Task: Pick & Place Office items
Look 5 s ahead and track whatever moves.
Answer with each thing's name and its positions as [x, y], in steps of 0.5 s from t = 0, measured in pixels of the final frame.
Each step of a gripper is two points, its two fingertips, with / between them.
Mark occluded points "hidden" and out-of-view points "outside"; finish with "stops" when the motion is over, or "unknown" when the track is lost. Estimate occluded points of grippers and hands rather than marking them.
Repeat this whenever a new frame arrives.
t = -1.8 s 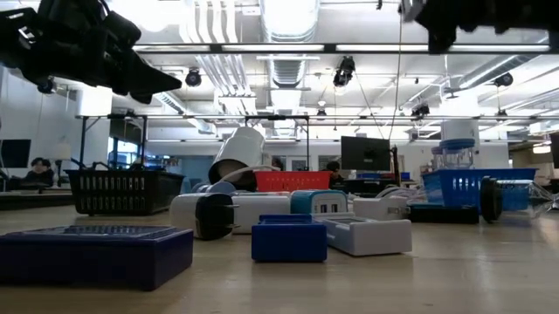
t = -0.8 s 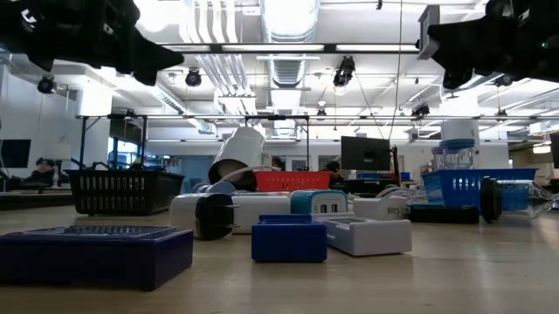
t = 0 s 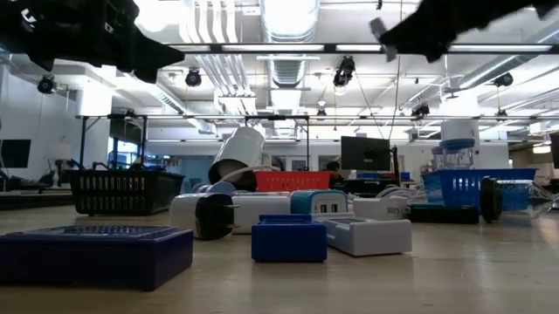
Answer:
white battery charger: [383, 39] [332, 100] hidden hidden hidden hidden hidden hidden hidden hidden hidden
robot's left gripper: [184, 57]/[184, 57] [183, 60]/[183, 60] [182, 65]/[182, 65] stops
robot's right gripper: [377, 42]/[377, 49] [331, 108]/[331, 106] [293, 153]/[292, 152] [300, 187]/[297, 186] [301, 197]/[299, 196] [303, 200]/[298, 200] [277, 109]/[275, 116] [312, 1]/[311, 7] outside [409, 4]/[409, 4] [414, 36]/[414, 36]

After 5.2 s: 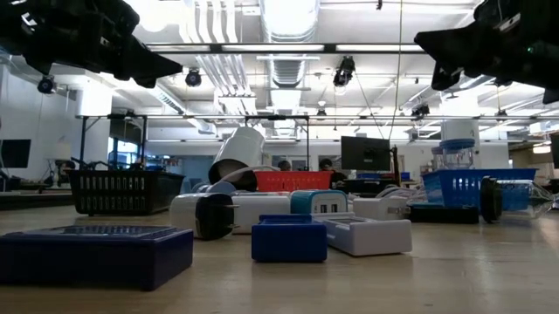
white and black plug adapter: [203, 215] [203, 215] [203, 215] [203, 215] [203, 215] [203, 215] [201, 215] [200, 215] [206, 159] [216, 24] [168, 35]
robot's left gripper: [182, 69]/[181, 69] [184, 62]/[184, 62] [191, 35]/[191, 34] [230, 41]/[229, 41] [244, 112]/[239, 102] [206, 155]/[171, 129] [222, 195]/[177, 175] [225, 217]/[181, 211] [197, 218]/[182, 216] [220, 19]/[208, 6] [164, 41]/[158, 32]
robot's right gripper: [415, 37]/[415, 37] [418, 35]/[418, 35] [418, 35]/[418, 35] [421, 23]/[421, 23] [419, 29]/[419, 29] stops

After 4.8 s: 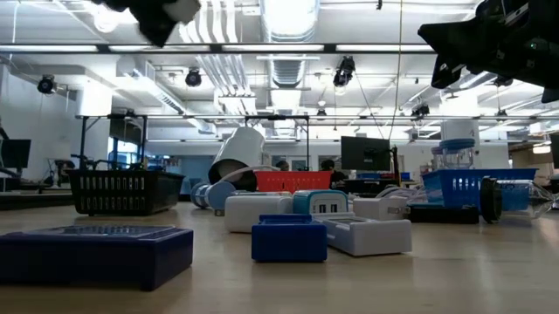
white and black plug adapter: [180, 6] [150, 78] [146, 78] [131, 142] hidden hidden hidden hidden hidden hidden hidden
robot's left gripper: [185, 13]/[178, 3] [155, 85]/[150, 78] [150, 85]/[149, 79] [135, 153]/[132, 151] [122, 189]/[118, 189] [125, 189]/[113, 189] [181, 94]/[166, 79] [188, 5]/[187, 4] [168, 30]/[168, 30] [150, 31]/[150, 31] [150, 63]/[150, 63]
robot's right gripper: [419, 30]/[419, 30] [419, 30]/[419, 30] [419, 31]/[419, 31] [417, 36]/[417, 36] [417, 36]/[417, 36] [417, 37]/[417, 37] [417, 37]/[417, 37] [416, 41]/[416, 41] stops

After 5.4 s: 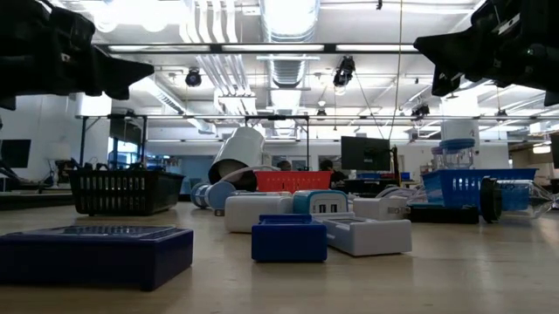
robot's left gripper: [152, 69]/[152, 69] [153, 64]/[153, 64] [153, 60]/[153, 60] [154, 58]/[154, 58] [154, 58]/[154, 58] [152, 55]/[152, 55] [152, 55]/[152, 55] [152, 55]/[152, 55] [151, 51]/[151, 51] [151, 45]/[151, 45] [151, 43]/[151, 43]
robot's right gripper: [414, 42]/[414, 42] [411, 28]/[411, 28] [406, 47]/[406, 47] [405, 49]/[405, 49] [405, 49]/[405, 49] [401, 28]/[401, 28] outside outside outside outside outside

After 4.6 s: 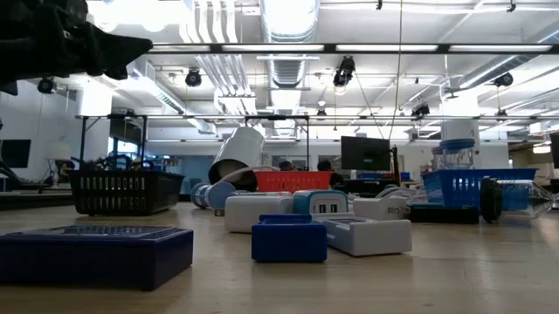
pink hourglass: hidden hidden hidden hidden hidden hidden [491, 12] [433, 4] [425, 15] [439, 22] [439, 16]
robot's left gripper: [151, 44]/[151, 44] [151, 43]/[151, 43] [151, 43]/[151, 43] [151, 46]/[151, 46] [151, 46]/[151, 46] [151, 46]/[151, 46] [151, 46]/[151, 46] [151, 46]/[151, 46] [151, 46]/[151, 46] [153, 52]/[153, 52] [157, 66]/[157, 66]
robot's right gripper: outside outside outside outside outside outside outside outside outside/[446, 16] [469, 20]/[452, 44] outside/[450, 23]

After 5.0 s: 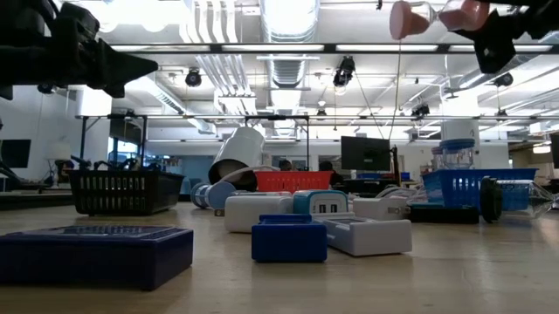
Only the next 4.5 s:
pink hourglass: [439, 16] [426, 0] [460, 0] [492, 4] [511, 65] [507, 99] [498, 134] [492, 161] [484, 173] [478, 174]
robot's right gripper: outside/[450, 23] outside outside outside [520, 41]/[507, 54] [514, 97]/[504, 102] [492, 118]/[484, 122] [493, 150]/[486, 150] [480, 162]/[475, 162] [477, 166]/[472, 165]

